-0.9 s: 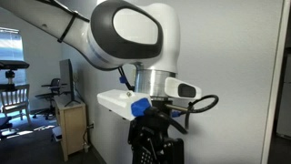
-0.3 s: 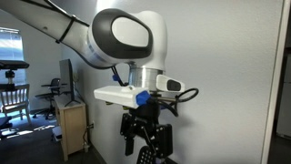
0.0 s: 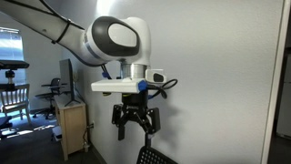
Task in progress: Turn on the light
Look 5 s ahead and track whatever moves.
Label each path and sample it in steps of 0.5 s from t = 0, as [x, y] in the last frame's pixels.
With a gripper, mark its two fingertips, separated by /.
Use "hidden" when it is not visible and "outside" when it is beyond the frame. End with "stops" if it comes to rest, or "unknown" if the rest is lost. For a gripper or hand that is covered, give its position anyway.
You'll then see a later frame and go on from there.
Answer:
gripper: [148, 149]/[123, 141] [151, 126]/[127, 129] [152, 124]/[128, 128] [152, 115]/[131, 122] [152, 101]/[136, 112] [145, 94]/[133, 106] [140, 91]/[130, 103] [143, 95]/[132, 106] [149, 92]/[139, 102] [153, 90]/[144, 100] [154, 87]/[147, 98]

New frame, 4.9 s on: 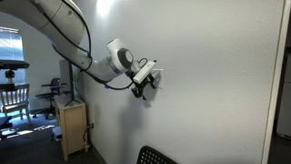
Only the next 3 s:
gripper: [154, 89]/[145, 100] [157, 84]/[150, 96] [157, 84]/[150, 96] [157, 84]/[151, 96] [157, 80]/[151, 93] [157, 80]/[151, 92] [159, 78]/[152, 90]

